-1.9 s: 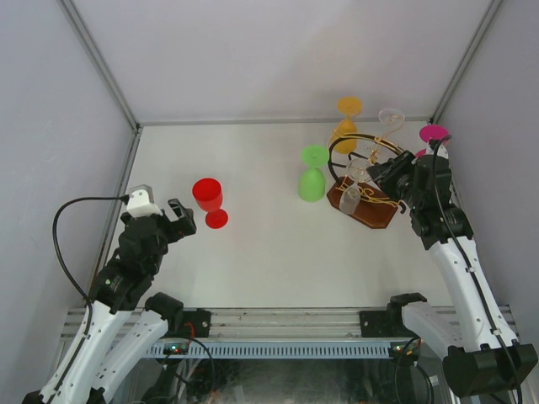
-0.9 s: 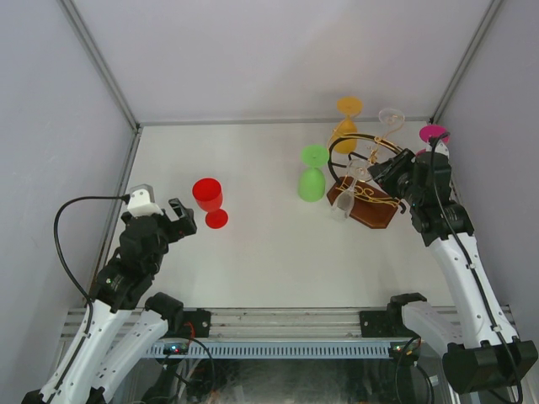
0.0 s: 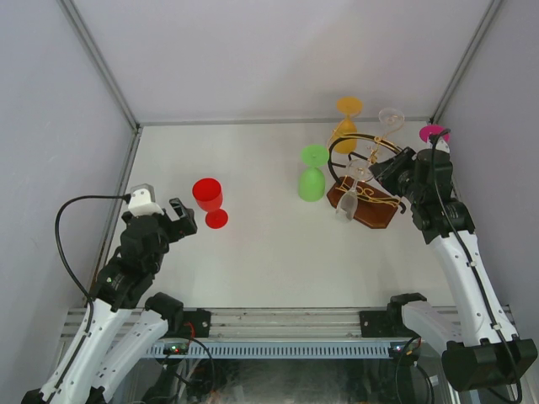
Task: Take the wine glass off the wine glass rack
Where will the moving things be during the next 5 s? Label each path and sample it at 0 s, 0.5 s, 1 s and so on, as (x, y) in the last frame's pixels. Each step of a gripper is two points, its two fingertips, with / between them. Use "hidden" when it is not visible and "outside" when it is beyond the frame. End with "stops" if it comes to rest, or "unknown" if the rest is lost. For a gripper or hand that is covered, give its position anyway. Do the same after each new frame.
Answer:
clear champagne flute: (351, 194) (353, 192) (353, 191) (356, 195) (354, 192) (357, 194) (359, 191) (360, 189) (363, 190) stops
robot's right gripper: (372, 167)/(376, 170) (372, 166)/(377, 171) (369, 163)/(375, 167) (368, 164)/(372, 167) (366, 167)/(369, 171) (366, 171)/(368, 173) (367, 171)/(367, 172) (366, 169)/(367, 169) (373, 172)/(373, 172) (375, 167)/(375, 168) (371, 159)/(371, 159)

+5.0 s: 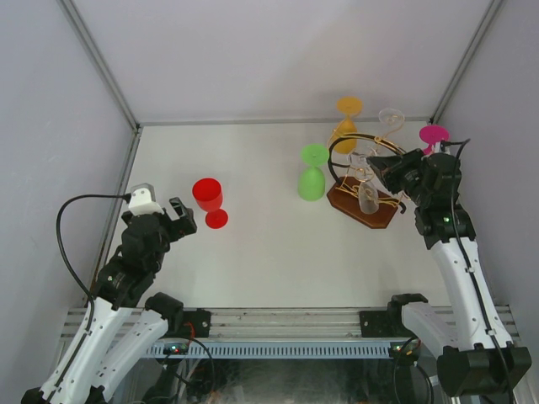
clear champagne flute: (365, 186) (354, 179) (345, 177) (314, 196) (287, 239) (281, 233) (275, 225) (270, 215) stops
robot's left gripper: (159, 218)/(189, 210) (159, 219)/(189, 210) (159, 219)/(189, 210) (163, 217)/(192, 210) (223, 226)/(236, 227) (246, 242)/(255, 248) (259, 242)/(262, 247) (260, 237)/(260, 237) stops
robot's right gripper: (370, 159)/(371, 159) (357, 159)/(357, 160) (348, 160)/(348, 160) (323, 192)/(323, 192) (296, 236)/(297, 235) (296, 246)/(296, 245) (280, 243)/(281, 243) (272, 228)/(273, 228) (264, 240)/(269, 233) (269, 239)/(270, 238) (271, 235)/(272, 234)

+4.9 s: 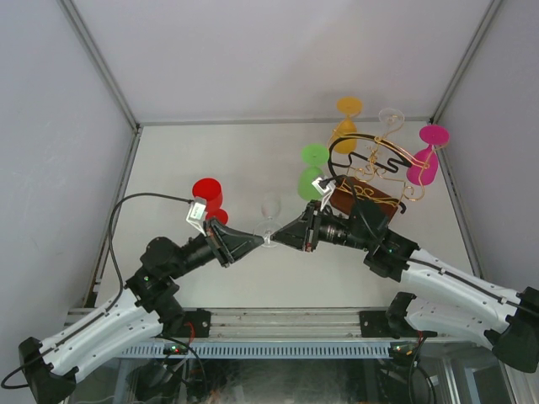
clear champagne flute: (269, 215) (269, 217) (268, 220) (274, 221) (280, 235) (281, 242) (279, 249) (278, 259) (278, 263) (277, 267) (274, 268)
robot's left gripper: (263, 239)/(263, 239) (264, 239)/(264, 239) (264, 239)/(264, 239) (256, 235)/(265, 246) (235, 230)/(249, 238) (238, 227)/(256, 229) (247, 208)/(263, 208) (259, 216)/(273, 220) (264, 232)/(270, 238) (263, 240)/(266, 247) (262, 250)/(262, 250)
robot's right gripper: (271, 235)/(272, 234) (271, 237)/(272, 235) (270, 238)/(271, 236) (273, 245)/(273, 244) (291, 273)/(291, 272) (295, 283)/(295, 282) (298, 291)/(298, 290) (299, 298)/(298, 297) stops

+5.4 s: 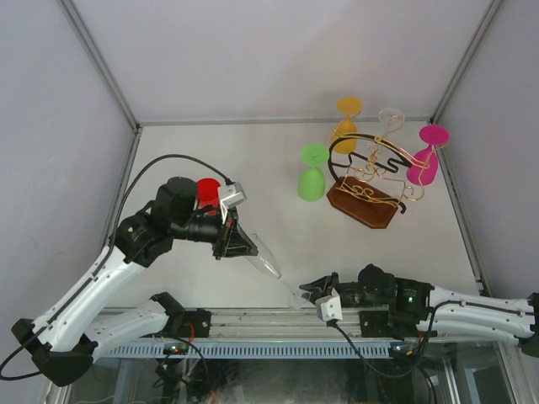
clear champagne flute: (271, 267) (256, 245) (247, 224) (244, 213) (242, 201) (240, 200) (239, 199) stops
robot's left gripper: (257, 252)/(257, 252) (248, 241)/(248, 241) (246, 202)/(246, 202) (253, 188)/(253, 188) (249, 186)/(249, 186) (246, 184)/(246, 184) (245, 183)/(246, 183) (240, 181)/(244, 182) (237, 180)/(241, 181) (233, 178)/(244, 180) (217, 171)/(236, 172)
robot's right gripper: (300, 293)/(299, 287) (302, 283)/(303, 270) (306, 270)/(312, 254) (309, 265)/(318, 245) (310, 261)/(321, 241) (310, 261)/(321, 240) (310, 261)/(321, 240) (311, 260)/(322, 238) (310, 260)/(321, 238) (309, 260)/(321, 238) (309, 258)/(325, 232)

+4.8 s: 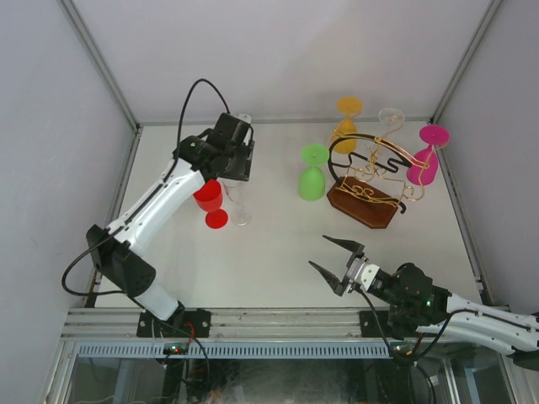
robot's left gripper: (229, 171)/(244, 174) (192, 191)/(219, 192) (176, 226)/(204, 225) (168, 231)/(196, 227) (159, 236)/(187, 227) stops
robot's right gripper: (310, 259)/(322, 236) (311, 241)/(332, 218) (326, 211)/(347, 200) (334, 180)/(344, 181) (332, 155)/(345, 159) (332, 146)/(346, 151) (323, 149)/(336, 154) (321, 147)/(334, 150) (322, 149)/(334, 152) (324, 151)/(331, 154) (327, 153)/(330, 154)

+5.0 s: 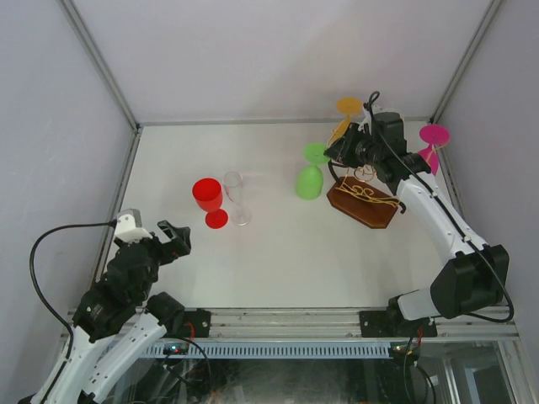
green plastic wine glass: (312, 173) (323, 167) (321, 160) (318, 160) (318, 162) (323, 167) (327, 164) (328, 155) (324, 155) (307, 162) (294, 175)
robot's right gripper: (327, 153)/(330, 154) (330, 150)/(331, 151) (325, 144)/(326, 144) (324, 142)/(325, 142) (324, 145)/(325, 145) (326, 148)/(326, 149) (333, 146)/(333, 147) (333, 134)/(334, 134) (330, 131)/(330, 132) (313, 138)/(313, 139) (295, 153)/(295, 153)

